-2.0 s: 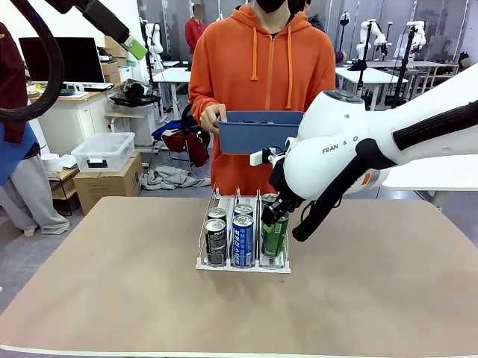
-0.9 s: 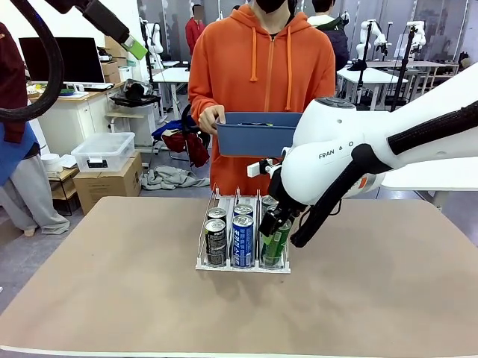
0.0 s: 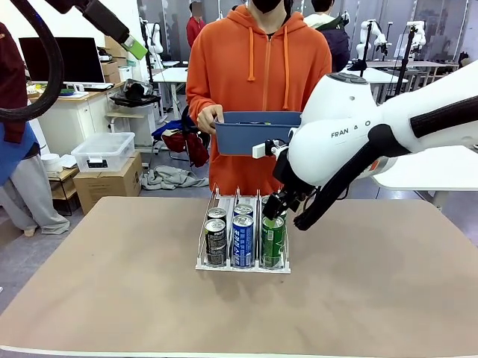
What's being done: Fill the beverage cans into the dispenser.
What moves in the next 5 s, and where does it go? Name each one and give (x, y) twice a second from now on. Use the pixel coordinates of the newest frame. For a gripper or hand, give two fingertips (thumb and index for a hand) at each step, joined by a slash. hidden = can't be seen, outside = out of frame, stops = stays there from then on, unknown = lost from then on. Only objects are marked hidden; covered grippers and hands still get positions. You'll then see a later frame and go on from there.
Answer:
black beverage can: (254, 130) (254, 129) (253, 129) (253, 129) (253, 129) (253, 129) (252, 130) (247, 107) (233, 84) (184, 78) (183, 83)
hand on the left: (222, 122)/(214, 127) (221, 122)/(214, 126) (221, 122)/(214, 126) (222, 122)/(215, 127) (222, 122)/(215, 126) (222, 122)/(214, 127) (236, 111)/(233, 118) (241, 94)/(245, 103) (234, 79)/(240, 90) (197, 76)/(181, 89) (196, 80)/(180, 95)
robot's right gripper: (292, 210)/(269, 225) (291, 214)/(268, 228) (298, 154)/(281, 168) (337, 108)/(322, 117) (362, 68)/(347, 73) (364, 62)/(348, 64) stops

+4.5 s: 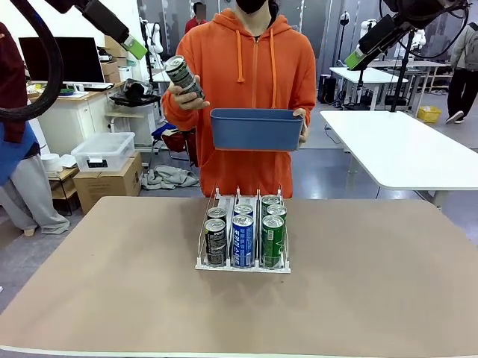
black beverage can: (184, 78) (183, 83) (181, 88) (179, 92) (176, 93) (174, 92) (172, 91) stops
blue plastic bin: (257, 129) (259, 131) (261, 132) (263, 134) stops
hand on the left: (197, 76)/(181, 89) (196, 80)/(180, 95) (195, 83)/(178, 101) (194, 86)/(175, 105) (191, 86)/(171, 106) (189, 84)/(169, 104) (187, 82)/(166, 103) stops
hand on the right: (294, 113)/(302, 132) (296, 114)/(305, 133) (299, 116)/(308, 135) (302, 117)/(310, 136) (302, 119)/(311, 138) stops
robot's left gripper: (143, 56)/(132, 47) (143, 56)/(132, 47) (143, 56)/(132, 47) (145, 63)/(135, 52) (160, 72)/(149, 59) (171, 77)/(159, 65) (171, 85)/(159, 73) (172, 91)/(159, 79) (172, 92)/(160, 81) (170, 96)/(159, 88) (168, 91)/(159, 85)

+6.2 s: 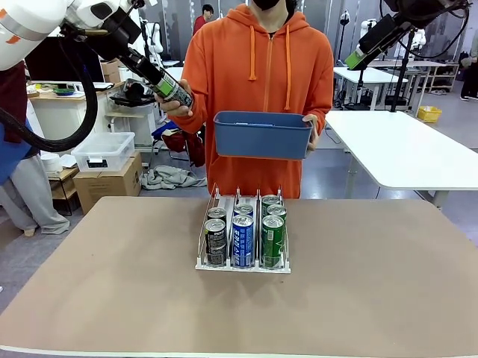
black beverage can: (170, 89) (170, 91) (170, 91) (170, 92) (183, 111) (194, 136) (199, 157) (203, 162) (206, 183) (207, 203) (206, 222)
hand on the left: (184, 81)/(164, 101) (187, 69)/(152, 110) (208, 104)/(195, 136) (215, 114)/(211, 142) (219, 114)/(212, 140) (224, 116)/(215, 140) (227, 116)/(219, 139) stops
robot's left gripper: (169, 92)/(160, 85) (169, 92)/(160, 85) (169, 92)/(160, 86) (169, 92)/(160, 86) (183, 111)/(173, 104) (191, 143)/(183, 132) (194, 159)/(187, 148) (200, 162)/(191, 151) (209, 188)/(198, 173) (205, 212)/(195, 194) (207, 232)/(199, 214)

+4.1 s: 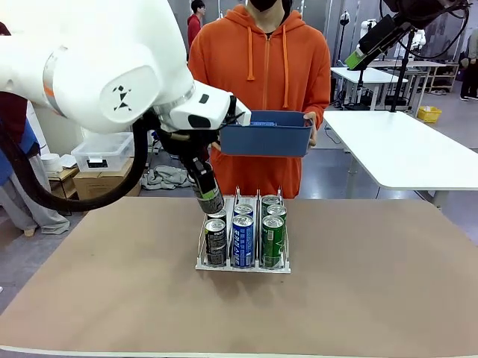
black beverage can: (207, 188) (207, 207) (206, 226) (206, 225) (209, 232) (210, 235) stops
black beverage can: (216, 242) (216, 242) (216, 242) (216, 242) (216, 242) (216, 242) (216, 241) (216, 238) (217, 235) (217, 232) (217, 230)
black beverage can: (217, 231) (217, 231) (217, 231) (217, 231) (217, 231) (217, 231) (218, 230) (218, 228) (219, 225) (220, 222) (221, 220)
robot's left gripper: (208, 193)/(198, 177) (205, 216)/(196, 198) (207, 235)/(199, 216) (207, 233)/(199, 215) (211, 241)/(203, 223) (211, 243)/(203, 226) (213, 247)/(205, 230) (212, 241)/(204, 225) (214, 239)/(207, 223) (211, 239)/(204, 224) (215, 244)/(208, 229)

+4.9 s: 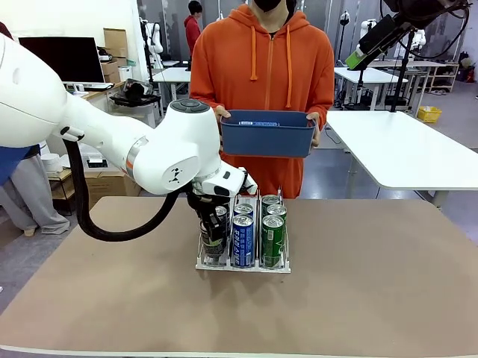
hand on the left: (230, 116)/(222, 139) (231, 117)/(222, 140) (231, 118)/(223, 141) (231, 118)/(223, 141) (230, 117)/(222, 140) (229, 116)/(221, 140) (229, 116)/(221, 139) (229, 116)/(220, 139) (229, 115)/(220, 139) (231, 116)/(213, 131) (255, 118)/(247, 125)
robot's left gripper: (214, 243)/(207, 228) (217, 245)/(210, 230) (217, 248)/(210, 233) (218, 248)/(208, 228) (214, 237)/(201, 211) (214, 238)/(201, 212) (214, 238)/(201, 212) (191, 193)/(183, 169) (161, 124)/(157, 104) (150, 69)/(139, 51) (152, 68)/(138, 50)

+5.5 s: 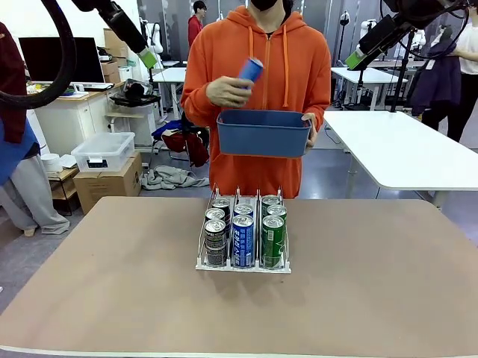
blue Pocari Sweat can: (245, 81) (217, 89) (190, 98) (188, 96) (189, 95) (184, 97) (184, 97) (184, 98) (182, 99) (183, 100) (184, 103)
blue plastic bin: (264, 133) (279, 135) (294, 136) (266, 136) stops
hand on the left: (240, 78)/(253, 84) (220, 84)/(219, 97) (200, 89)/(185, 109) (199, 88)/(183, 110) (200, 87)/(184, 110) (196, 87)/(180, 111) (196, 87)/(178, 109) (196, 86)/(177, 107) (195, 86)/(175, 108) (196, 88)/(176, 109) (196, 92)/(176, 112)
hand on the right: (302, 119)/(309, 138) (314, 119)/(321, 137) (326, 119)/(333, 136) (302, 122)/(311, 139) (301, 124)/(310, 143) (302, 125)/(311, 144) stops
robot's left gripper: (152, 65)/(138, 47) (152, 65)/(138, 47) (152, 65)/(138, 47) (152, 65)/(138, 47) (153, 66)/(138, 48) (169, 75)/(151, 57) (178, 85)/(158, 68) (188, 94)/(168, 81) (188, 98)/(169, 85) (190, 98)/(173, 87) (187, 100)/(175, 91)

